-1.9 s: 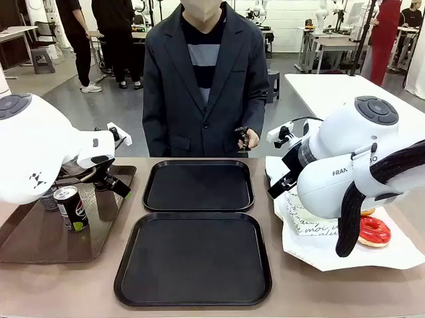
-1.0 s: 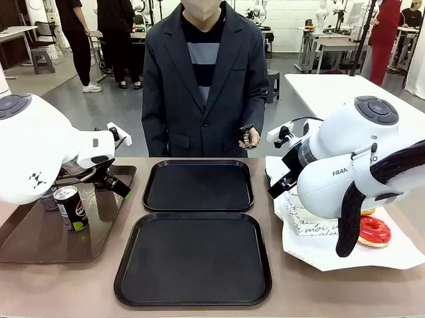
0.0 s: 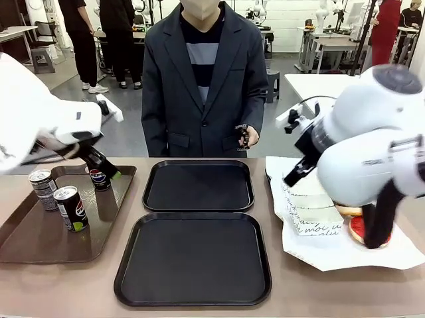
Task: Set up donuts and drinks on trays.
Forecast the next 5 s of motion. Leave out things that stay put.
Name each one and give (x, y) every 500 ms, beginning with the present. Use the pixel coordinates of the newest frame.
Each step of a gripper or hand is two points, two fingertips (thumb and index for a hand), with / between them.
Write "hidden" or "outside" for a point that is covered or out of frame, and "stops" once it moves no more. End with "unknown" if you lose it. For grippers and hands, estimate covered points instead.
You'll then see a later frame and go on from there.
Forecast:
purple frosted donut: hidden (335, 181) (335, 181) (335, 181) (335, 181) (335, 181) (334, 181) (334, 174) (343, 147) (325, 133) (282, 129)
white paper holder with script: (303, 185) (303, 185) (303, 185) (303, 185) (303, 185) (303, 185) (302, 185) (299, 185) (300, 185) (300, 185) (269, 174)
metal tongs: (243, 137) (243, 137) (244, 135) (263, 136) (306, 143) (342, 151) (348, 160) (344, 156) (341, 139) (325, 131) (290, 127)
human hand on the left: outside outside outside outside outside outside outside (190, 141)/(190, 147) (239, 149)/(239, 156) (270, 170)/(268, 178) (253, 164)/(251, 173)
human hand on the right: (241, 142)/(250, 144) (242, 142)/(250, 145) (243, 142)/(252, 145) (261, 141)/(272, 143) (303, 139)/(316, 142) (337, 139)/(352, 144) (342, 149)/(359, 153) (341, 147)/(354, 151) (336, 136)/(348, 138) (318, 133)/(332, 135) (290, 128)/(299, 132)
robot's left gripper: (117, 178)/(96, 160) (86, 173)/(66, 151) (86, 158)/(68, 149) (29, 121)/(33, 143) (14, 125)/(15, 154) (2, 120)/(1, 149) (1, 120)/(0, 149) (1, 120)/(0, 150) (1, 120)/(0, 150) (8, 113)/outside (34, 148)/(1, 154)
robot's right gripper: (307, 165)/(285, 183) (362, 159)/(340, 181) (353, 165)/(332, 178) (391, 155)/(392, 141) (421, 165)/outside outside outside stops

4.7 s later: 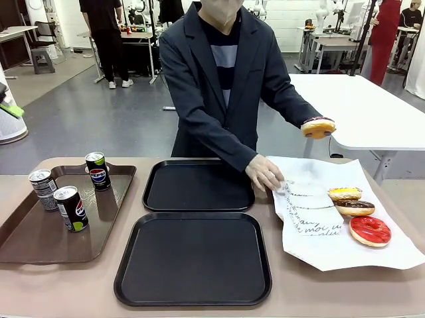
black Pepsi can: (71, 209) (71, 209) (71, 209) (71, 209) (71, 209) (71, 209) (71, 209) (71, 209) (70, 209) (70, 204) (64, 185)
purple frosted donut: (318, 127) (257, 130) (197, 133) (207, 143) (230, 182) (230, 187) stops
white paper holder with script: (300, 185) (249, 166) (197, 146) (205, 154) (229, 191) stops
metal tongs: (319, 128) (271, 127) (222, 125) (235, 123) (263, 117) (257, 115) (236, 113) (249, 119) (262, 125) (326, 148) (350, 172)
human hand on the left: (283, 178)/(280, 186) (233, 155)/(231, 164) (183, 133)/(183, 141) (192, 141)/(192, 148) (213, 171)/(213, 181) (201, 150)/(201, 162) outside outside outside outside outside
human hand on the right: (311, 131)/(325, 133) (276, 127)/(282, 132) (241, 122)/(238, 131) (248, 121)/(247, 131) (255, 119)/(262, 124) (249, 118)/(256, 125) (230, 120)/(233, 130) (246, 122)/(252, 134) (261, 125)/(271, 139) (318, 140)/(335, 150) (340, 162)/(358, 166)
robot's left gripper: (20, 117)/outside (42, 168)/(7, 166) (75, 175)/(41, 173) (75, 176)/(41, 174) (76, 188)/(38, 190) (78, 192)/(39, 193) (81, 196)/(46, 195) (83, 201)/(48, 201) (79, 205)/(60, 205) (74, 204)/(66, 204) (75, 174)/(52, 175)

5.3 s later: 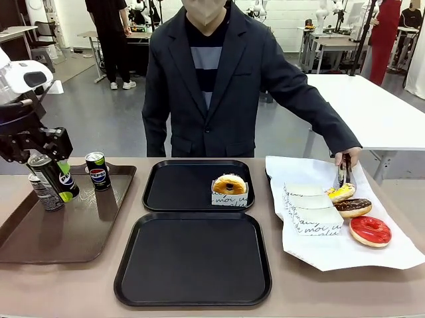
black Pepsi can: (54, 178) (68, 179) (66, 183) (64, 186) (62, 190) (63, 191) (82, 188) (114, 185) (87, 197) (22, 221) (67, 206)
yellow frosted donut: (341, 193) (351, 171) (335, 152) (319, 133) (303, 115) (223, 123) (192, 134) (202, 153) (219, 201) (237, 266) (237, 266)
white paper holder with script: (305, 196) (305, 196) (297, 180) (288, 163) (280, 146) (216, 146) (192, 146) (205, 165) (222, 212) (237, 272) (237, 272)
metal tongs: (345, 172) (346, 160) (332, 147) (319, 134) (305, 121) (243, 125) (221, 124) (239, 114) (257, 109) (270, 110) (263, 109)
human hand on the left: outside (180, 136)/(180, 146) (209, 137)/(208, 146) (238, 138)/(237, 147) (267, 138)/(265, 148) (203, 135)/(201, 144) (179, 134)/(178, 143) (189, 149)/(188, 161) (201, 190)/(199, 204) (212, 242)/(209, 258) outside
human hand on the right: (337, 164)/(352, 166) (337, 155)/(349, 156) (323, 145)/(335, 147) (310, 136)/(321, 138) (297, 126)/(307, 129) (254, 124)/(254, 132) (236, 122)/(235, 134) (244, 119)/(243, 129) (253, 117)/(255, 125) (262, 116)/(266, 125) (256, 117)/(259, 126)
robot's left gripper: (65, 172)/(41, 173) (82, 172)/(59, 173) (136, 161)/(117, 159) (119, 172)/(100, 170) (72, 184)/(50, 183) (72, 185)/(51, 184) (81, 186)/(61, 185) (131, 177)/(113, 176) (80, 205)/(63, 202) (28, 214)/(11, 209) (37, 214)/(20, 209)

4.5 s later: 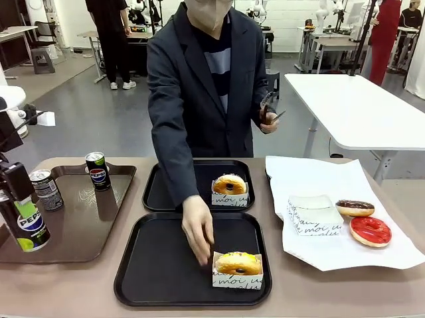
black Pepsi can: (22, 221) (67, 206) (111, 191) (156, 177) (157, 180) (157, 183) stops
chocolate frosted donut: (355, 208) (355, 208) (355, 208) (355, 208) (355, 208) (355, 208) (354, 207) (352, 203) (345, 187) (330, 160) (323, 141)
metal tongs: (270, 110) (263, 109) (256, 108) (249, 107) (297, 133) (344, 158) (374, 174) (374, 172) (356, 161) (325, 150) (311, 142)
human hand on the left: (212, 242)/(209, 258) outside outside outside outside outside outside outside outside (187, 138)/(186, 145) (261, 172)/(254, 176)
human hand on the right: (262, 116)/(266, 125) (256, 117)/(259, 126) (251, 118)/(253, 127) (245, 119)/(246, 128) (294, 134)/(302, 143) (343, 149)/(358, 158) (376, 160)/(392, 171) (376, 159)/(388, 170) (354, 152)/(366, 157) (316, 148)/(327, 150) (303, 139)/(311, 146)
robot's left gripper: (28, 214)/(11, 209) (37, 214)/(20, 209) (134, 171)/(116, 168) (164, 175)/(148, 170) (167, 182)/(150, 176) (172, 178)/(149, 170) (154, 179)/(127, 170) (119, 191)/(89, 181) (125, 190)/(97, 180) (122, 182)/(93, 173) (51, 145)/(17, 145)

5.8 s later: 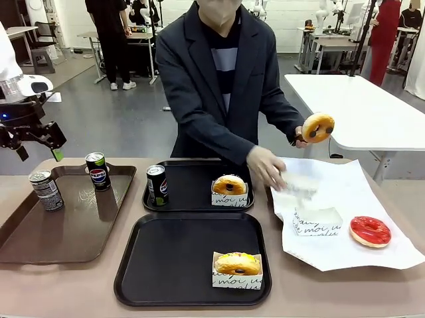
black Pepsi can: (46, 190) (46, 190) (46, 190) (46, 190) (46, 190) (46, 190) (45, 190) (43, 192) (40, 194) (36, 190) (26, 179)
chocolate frosted donut: (317, 128) (274, 115) (224, 121) (185, 129) (199, 147) (217, 168) (233, 225) (234, 231) stops
white paper holder with script: (297, 185) (206, 145) (186, 143) (185, 143) (201, 160) (221, 180) (233, 234) (234, 237) stops
metal tongs: (302, 136) (275, 126) (243, 124) (219, 125) (239, 121) (263, 116) (274, 117) (275, 117) (264, 115) (250, 113) (256, 119)
human hand on the left: (285, 169)/(285, 185) (198, 131)/(193, 144) (177, 127)/(174, 139) (174, 125)/(172, 136) (186, 142)/(186, 155) (201, 163)/(203, 178) (215, 216)/(214, 234) (205, 188)/(201, 201) (189, 137)/(184, 141) outside outside
human hand on the right: (297, 133)/(303, 142) (271, 132)/(275, 138) (247, 125)/(246, 133) (229, 119)/(224, 129) (240, 119)/(239, 130) (254, 118)/(256, 131) (265, 118)/(267, 130) (265, 118)/(267, 129) (254, 118)/(256, 129) (240, 117)/(242, 129) (246, 119)/(249, 130)
robot's left gripper: (58, 159)/(27, 159) (56, 159)/(24, 159) (53, 164)/(21, 164) (54, 177)/(23, 175) (57, 184)/(26, 181) (59, 186)/(29, 184) (52, 186)/(44, 186) (51, 188)/(42, 188) (53, 189)/(35, 189) (51, 189)/(33, 188) (43, 170)/(23, 167)

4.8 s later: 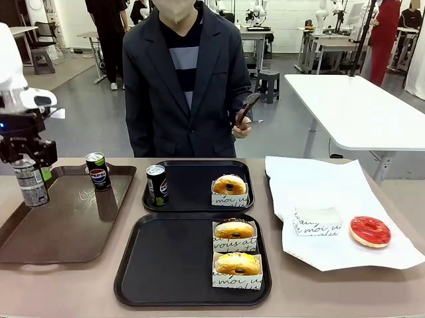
black Pepsi can: (31, 183) (17, 174) (17, 176) (37, 178) (87, 185) (129, 189) (159, 197) (159, 199) (161, 206) (158, 220) (159, 224)
red frosted donut: (370, 231) (370, 231) (370, 231) (370, 231) (369, 229) (352, 188) (318, 139) (313, 123) (312, 119) (288, 107) (226, 112)
white paper holder with script: (317, 222) (317, 222) (317, 222) (318, 222) (318, 222) (318, 223) (318, 223) (318, 223) (319, 222) (234, 139) (206, 137)
metal tongs: (248, 113) (268, 127) (345, 174) (357, 195) (359, 199) (341, 172) (304, 138) (299, 127) (298, 123) (285, 116) (244, 116)
human hand on the left: outside outside outside outside outside outside (217, 126)/(216, 132) (305, 191)/(299, 199) (312, 219)/(305, 223) (224, 130)/(221, 142) (193, 127)/(192, 137)
human hand on the right: (238, 117)/(240, 129) (257, 123)/(263, 133) (325, 159)/(339, 160) (335, 177)/(351, 179) (335, 181)/(350, 184) (319, 166)/(334, 166) (292, 140)/(303, 135) (288, 131)/(297, 125) (286, 129)/(296, 122) (277, 126)/(287, 128) (256, 121)/(257, 129)
robot's left gripper: (46, 179)/(27, 177) (34, 171)/(13, 166) (33, 172)/(13, 168) (49, 177)/(30, 172) (107, 191)/(92, 182) (145, 190)/(132, 181) (172, 196)/(158, 187) (172, 199)/(158, 190) (174, 206)/(160, 197) (171, 221)/(159, 210) (173, 227)/(160, 214)

